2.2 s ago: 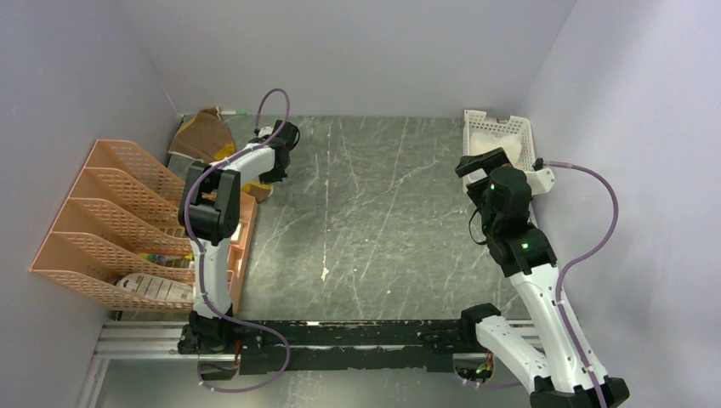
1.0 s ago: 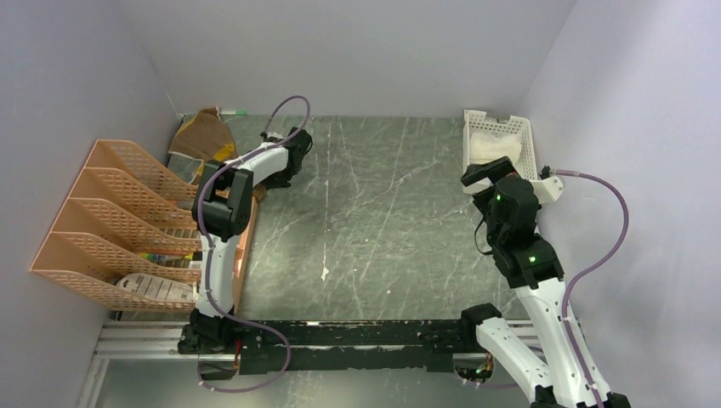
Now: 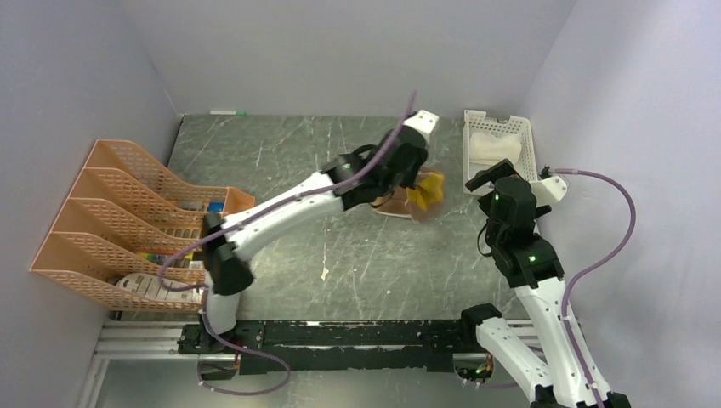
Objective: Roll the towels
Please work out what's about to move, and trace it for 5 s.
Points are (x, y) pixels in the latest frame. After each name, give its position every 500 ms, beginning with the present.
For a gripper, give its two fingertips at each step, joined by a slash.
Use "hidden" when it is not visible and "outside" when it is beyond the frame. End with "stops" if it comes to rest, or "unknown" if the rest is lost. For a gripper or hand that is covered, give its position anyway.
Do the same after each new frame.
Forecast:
brown and yellow towel: (409, 194) (299, 226) (289, 231) (284, 228) (283, 228) (283, 228) (284, 222) (329, 192) (347, 233) (366, 191) (368, 158)
robot's left gripper: (412, 160)/(412, 161) (295, 133)/(296, 133) (303, 142)/(303, 142) (263, 154)/(264, 154) (254, 157)/(255, 157) (252, 161)/(253, 161) (242, 158)/(243, 157) (225, 143)/(226, 143) (239, 188)/(239, 188) (266, 178)/(267, 178) (274, 145)/(274, 144)
robot's right gripper: (481, 172)/(506, 199) (426, 195)/(456, 200) (375, 219)/(401, 206) (315, 299)/(322, 265) (296, 297)/(289, 271) (280, 285)/(271, 264) (293, 267)/(293, 267) (390, 163)/(390, 163) (412, 199)/(412, 199) (439, 149)/(439, 149) (440, 129)/(440, 129)

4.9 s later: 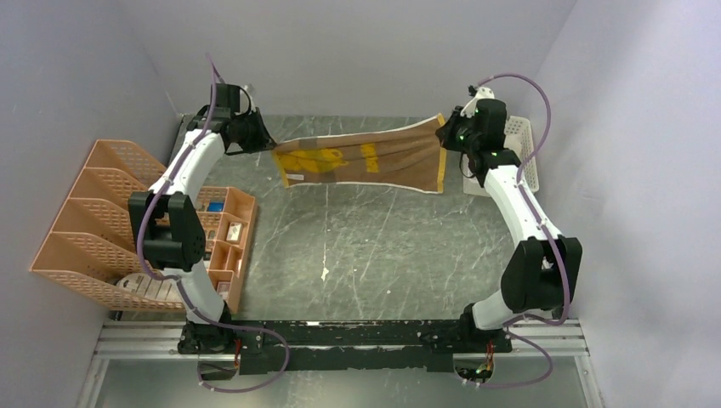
brown and yellow towel: (366, 158) (377, 159) (345, 202) (345, 201) (345, 201) (345, 201) (345, 201) (345, 201) (345, 201) (344, 200) (352, 187)
robot's left gripper: (274, 146)/(275, 145) (273, 150)/(274, 150) (254, 128)/(282, 121) (253, 148)/(279, 145) (260, 155)/(279, 153) (268, 158)/(288, 156) (281, 157)/(289, 157) (283, 157)/(284, 157) (281, 157)/(281, 157) (278, 154)/(279, 154) (278, 149)/(278, 149)
robot's right gripper: (439, 131)/(439, 131) (453, 126)/(453, 126) (432, 127)/(459, 135) (420, 146)/(445, 149) (414, 163)/(434, 166) (415, 168)/(433, 170) (416, 170)/(434, 172) (418, 171)/(436, 173) (416, 170)/(429, 171) (419, 175)/(419, 175) (432, 151)/(432, 151)

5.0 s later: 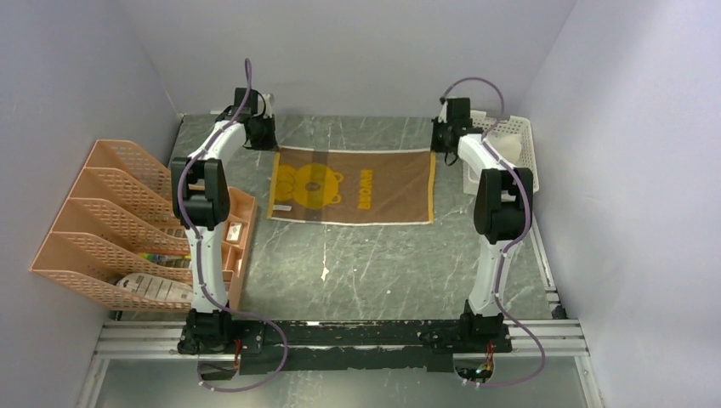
brown and yellow towel: (353, 186) (358, 173) (361, 175) (362, 181) (362, 184) (363, 185) (364, 186) (364, 186) (364, 186) (360, 186) (320, 174)
robot's left gripper: (278, 148)/(278, 148) (284, 127)/(284, 127) (287, 154)/(287, 154) (290, 167)/(290, 167) (284, 176)/(284, 176) (282, 186)/(285, 186) (265, 178)/(290, 174) (279, 188)/(296, 180) (283, 185)/(294, 181) (290, 184)/(291, 184) (251, 155)/(252, 155)
robot's right gripper: (433, 147)/(433, 147) (440, 127)/(440, 127) (445, 147)/(445, 147) (446, 170)/(446, 170) (448, 176)/(448, 176) (444, 188)/(453, 190) (441, 172)/(465, 175) (435, 172)/(459, 175) (433, 174)/(456, 177) (432, 175)/(456, 178) (428, 178)/(451, 180)

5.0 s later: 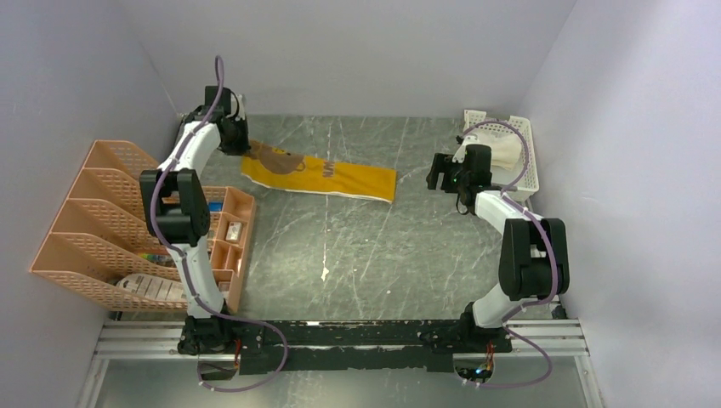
brown and yellow towel: (318, 174) (327, 174) (344, 179) stops
robot's left gripper: (250, 153)/(250, 153) (289, 133)/(290, 133) (345, 160)/(346, 160) (371, 182)/(375, 184) (357, 167)/(383, 175) (306, 130)/(332, 130) (296, 161)/(321, 160) (291, 168)/(316, 168) (290, 171)/(314, 171) (297, 201)/(323, 201) (290, 178)/(317, 176)
robot's right gripper: (428, 178)/(451, 180) (423, 178)/(445, 179) (420, 183)/(442, 184) (419, 186)/(441, 187) (416, 193)/(437, 194) (390, 176)/(411, 177) (363, 159)/(390, 158) (376, 179)/(403, 175) (372, 173)/(396, 167) (372, 176)/(395, 167) (378, 158)/(404, 150)

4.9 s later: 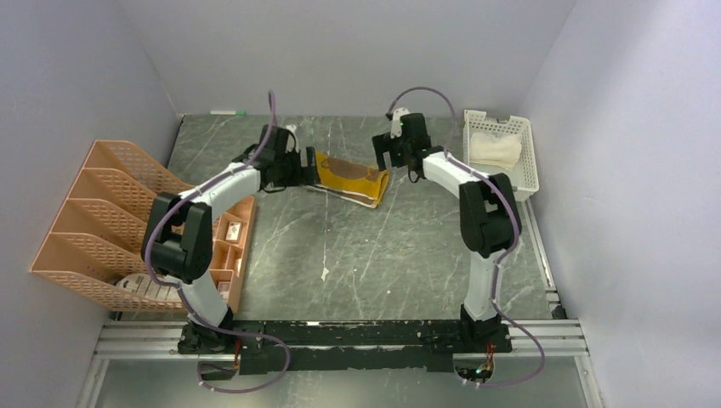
brown and yellow towel: (345, 179) (345, 179) (345, 179) (343, 189) (344, 201) (348, 213) (349, 218) (348, 219) (348, 220) (348, 219) (346, 214)
robot's left gripper: (292, 183)/(319, 181) (297, 173)/(314, 171) (309, 177)/(315, 175) (311, 196)/(312, 195) (327, 227)/(327, 227) (349, 250)/(350, 250) (352, 247)/(366, 223) (291, 231)/(311, 208) (274, 217)/(297, 201) (278, 206)/(300, 196) (281, 208)/(302, 202)
robot's right gripper: (377, 160)/(403, 152) (374, 177)/(395, 176) (370, 188)/(388, 189) (373, 191)/(378, 192) (362, 178)/(365, 177) (349, 178)/(358, 172) (380, 146)/(400, 136) (358, 222)/(380, 197) (345, 268)/(346, 240) (345, 257)/(345, 245) (338, 230)/(338, 230)

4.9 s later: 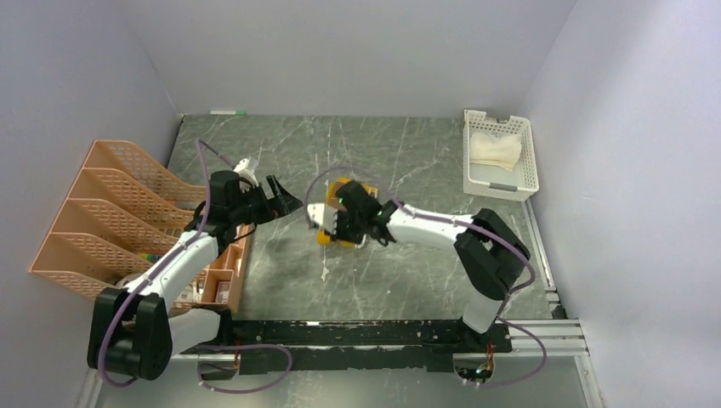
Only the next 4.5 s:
robot's left gripper: (279, 210)/(301, 203) (295, 216)/(312, 214) (305, 245)/(325, 242) (317, 233)/(335, 230) (326, 235)/(330, 234) (327, 234)/(331, 233) (327, 232)/(331, 231) (327, 232)/(331, 231) (325, 232)/(330, 231) (321, 231)/(331, 226)
robot's right gripper: (338, 237)/(338, 237) (339, 247)/(339, 247) (341, 241)/(341, 240) (341, 241)/(341, 240) (340, 241)/(342, 223) (329, 212)/(346, 180) (352, 236)/(371, 212) (340, 259)/(350, 230) (336, 240)/(343, 221) (340, 235)/(340, 235)

